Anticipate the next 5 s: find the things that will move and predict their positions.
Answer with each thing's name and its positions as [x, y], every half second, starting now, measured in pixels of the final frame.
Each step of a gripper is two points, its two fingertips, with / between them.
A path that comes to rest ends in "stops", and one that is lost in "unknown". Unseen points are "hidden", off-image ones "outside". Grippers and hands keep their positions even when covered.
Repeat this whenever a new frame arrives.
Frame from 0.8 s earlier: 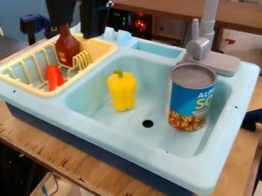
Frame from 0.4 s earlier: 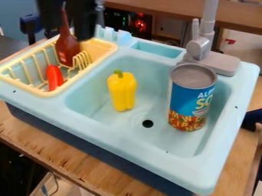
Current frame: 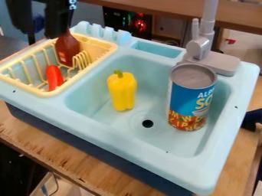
red toy sausage: [55, 81] [55, 81] [55, 81] [55, 81] [55, 81] [58, 78] [60, 74] [61, 54] [76, 34] [112, 51] [151, 89]
black robot gripper: [25, 33]/[54, 38] [14, 41]/[47, 46] [12, 52]/[47, 56] [23, 69]/[57, 68] [34, 85]/[68, 81] [42, 85]/[70, 79] [50, 84]/[72, 78] [51, 61]/[74, 58] [64, 41]/[89, 36] [100, 59]/[126, 50] [140, 99]/[165, 84]

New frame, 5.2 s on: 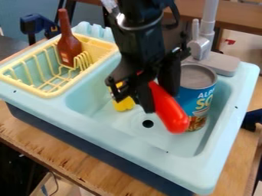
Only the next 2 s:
red toy sausage: [161, 102] [151, 109] [147, 126] [148, 130] [150, 135]
black robot gripper: [150, 113]/[173, 96] [143, 121]/[162, 104] [139, 134]/[158, 116] [137, 133]/[159, 115] [134, 132]/[161, 113]

